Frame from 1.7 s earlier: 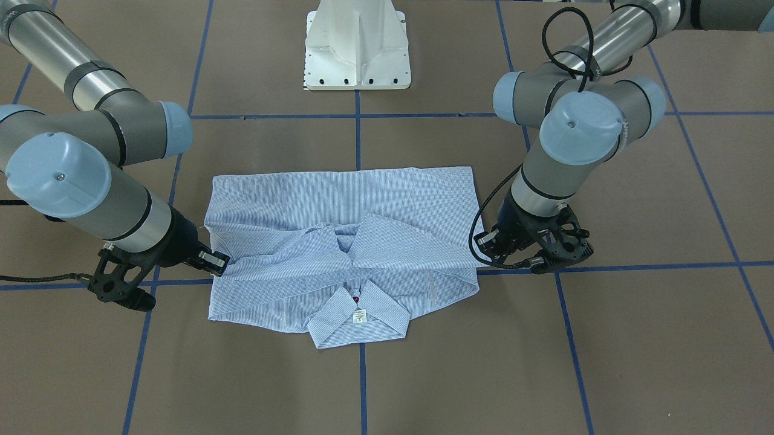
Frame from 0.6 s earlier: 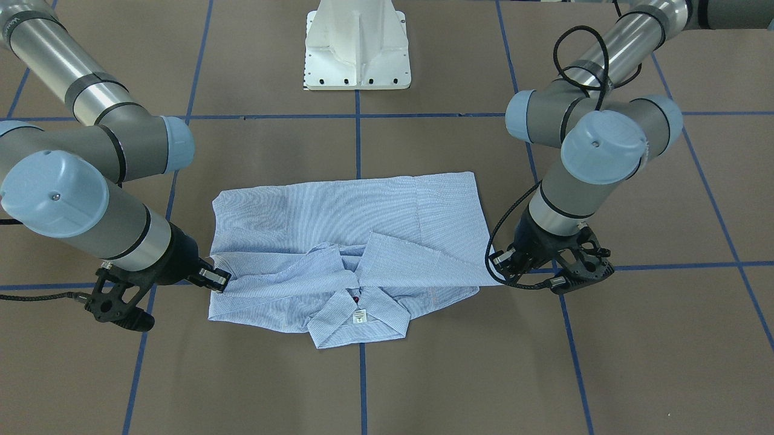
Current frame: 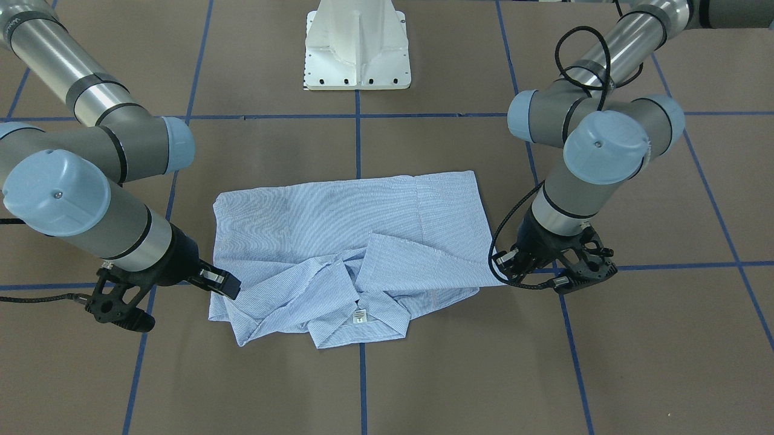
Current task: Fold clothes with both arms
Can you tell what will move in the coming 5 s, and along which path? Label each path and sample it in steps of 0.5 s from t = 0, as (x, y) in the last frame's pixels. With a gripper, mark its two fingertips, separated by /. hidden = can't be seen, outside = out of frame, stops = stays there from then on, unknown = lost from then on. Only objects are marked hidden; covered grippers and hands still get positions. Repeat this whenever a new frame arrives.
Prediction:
light blue striped shirt: (348, 254) (348, 254) (348, 254) (348, 254) (348, 254) (341, 246) (328, 233) (315, 218) (297, 189) (279, 161) (277, 158)
robot's left gripper: (512, 280)/(512, 280) (527, 274)/(498, 283) (531, 263)/(487, 275) (530, 262)/(486, 273) (530, 262)/(486, 273) (531, 262)/(488, 273) (533, 262)/(489, 274) (533, 262)/(490, 274) (531, 260)/(488, 272) (524, 247)/(481, 257) (467, 183)/(427, 186)
robot's right gripper: (235, 293)/(209, 283) (237, 291)/(195, 275) (250, 235)/(209, 227) (246, 205)/(207, 198) (242, 202)/(205, 195) (235, 200)/(222, 198) (232, 187)/(232, 187) (211, 121)/(211, 121) (200, 69)/(199, 69) (207, 39)/(202, 40) (222, 54)/(192, 63)

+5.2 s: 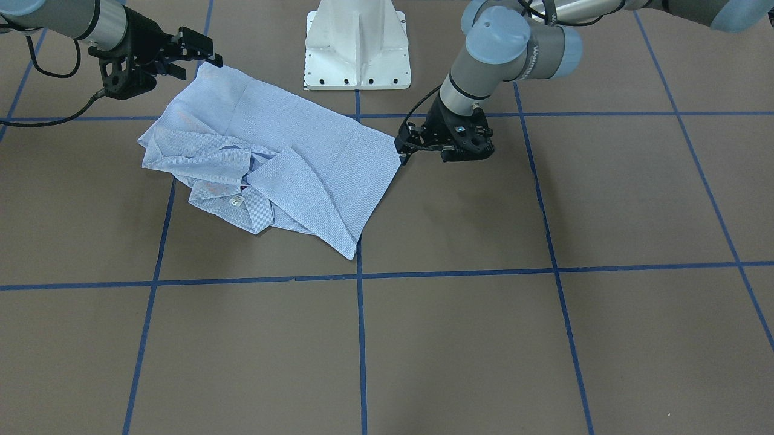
light blue striped shirt: (277, 158) (277, 158) (277, 158) (277, 159) (278, 161) (280, 165) (300, 200) (326, 238) (352, 275) stops
robot's left gripper: (440, 159)/(402, 162) (417, 142)/(383, 143) (416, 149)/(387, 152) (410, 148)/(387, 149) (396, 144)/(391, 145) (398, 154)/(397, 154) (404, 228)/(403, 229) (434, 316)/(433, 316) (449, 354)/(448, 354) (466, 350)/(440, 353) (511, 300)/(467, 301)
robot's right gripper: (221, 64)/(188, 76) (219, 68)/(186, 83) (220, 70)/(186, 85) (219, 70)/(186, 85) (215, 72)/(182, 86) (208, 74)/(175, 88) (203, 76)/(170, 91) (205, 86)/(172, 101) (212, 106)/(177, 119) (218, 125)/(182, 137) (253, 152)/(214, 157)

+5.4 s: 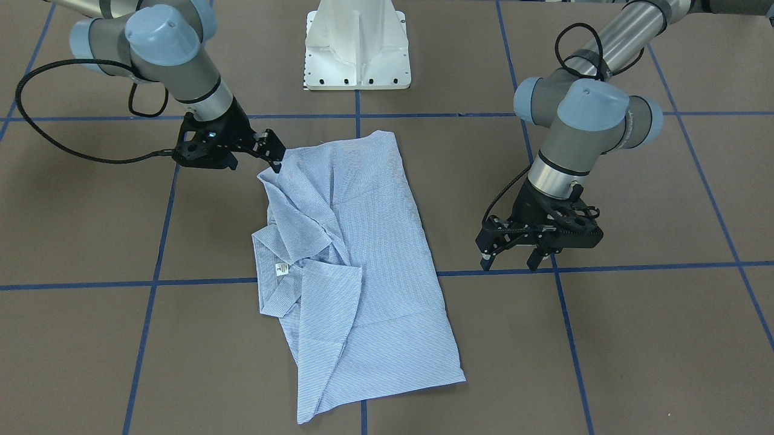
robot's right gripper: (278, 170)/(238, 167) (288, 178)/(251, 172) (294, 185)/(267, 179) (290, 183)/(268, 177) (286, 180)/(274, 177) (279, 179)/(279, 179) (278, 174)/(278, 174) (274, 159)/(274, 159) (272, 155)/(272, 155) (260, 159)/(260, 159) (254, 159)/(254, 159)

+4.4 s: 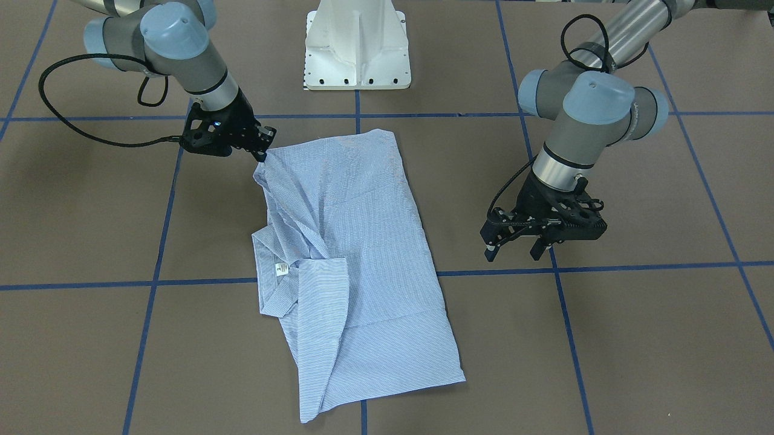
robot's right gripper: (263, 159)/(263, 159) (252, 159)/(252, 159) (261, 156)/(260, 156) (278, 166)/(259, 165) (319, 176)/(278, 180) (358, 200)/(316, 204) (364, 214)/(323, 217) (349, 221)/(307, 224) (309, 243)/(264, 243) (254, 256)/(208, 255) (236, 252)/(185, 253)

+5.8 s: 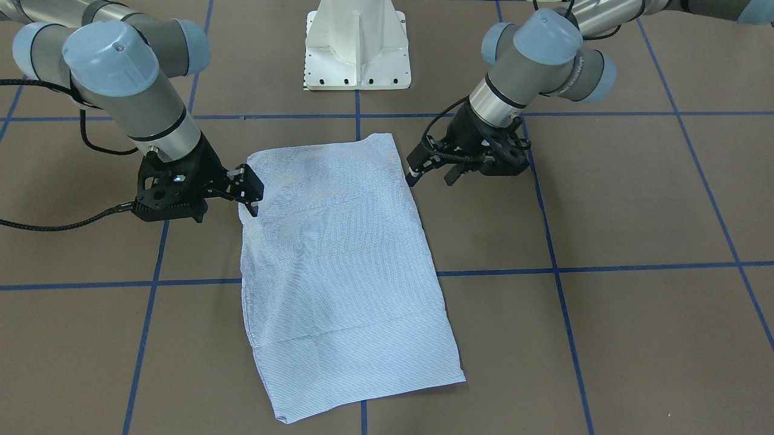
robot's left gripper: (446, 186)/(410, 186) (402, 144)/(370, 147) (396, 138)/(366, 143) (394, 137)/(367, 142) (391, 139)/(371, 143) (391, 142)/(374, 145) (381, 142)/(380, 142) stops
robot's right gripper: (254, 213)/(204, 219) (257, 203)/(207, 209) (256, 202)/(206, 208) (252, 204)/(202, 209) (248, 206)/(197, 211) (244, 207)/(194, 211) (241, 208)/(191, 211) (258, 194)/(212, 190) (295, 177)/(257, 165) (302, 168)/(268, 151) (294, 170)/(263, 151)

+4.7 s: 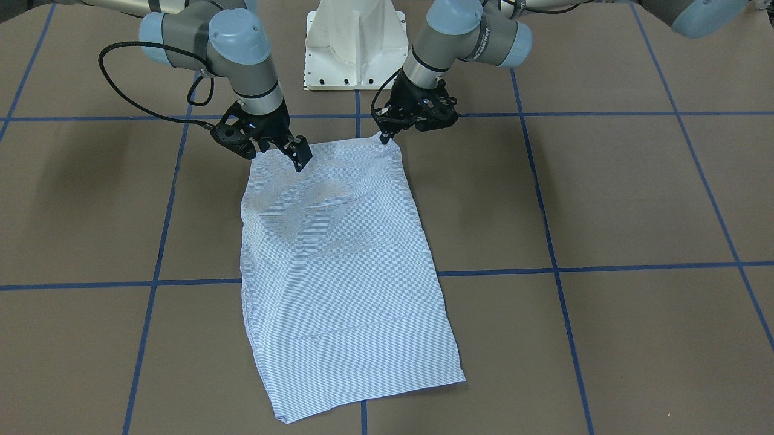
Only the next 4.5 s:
light blue striped shirt: (342, 277) (342, 277) (342, 277) (342, 277) (342, 277) (342, 277) (340, 276) (338, 274) (336, 270) (335, 261)
robot's right gripper: (300, 169)/(268, 151) (292, 169)/(261, 151) (292, 168)/(261, 149) (291, 169)/(260, 150) (291, 168)/(261, 149) (290, 167)/(261, 149) (286, 166)/(267, 154) (282, 165)/(270, 157) (277, 157)/(276, 157) (277, 146)/(276, 146)

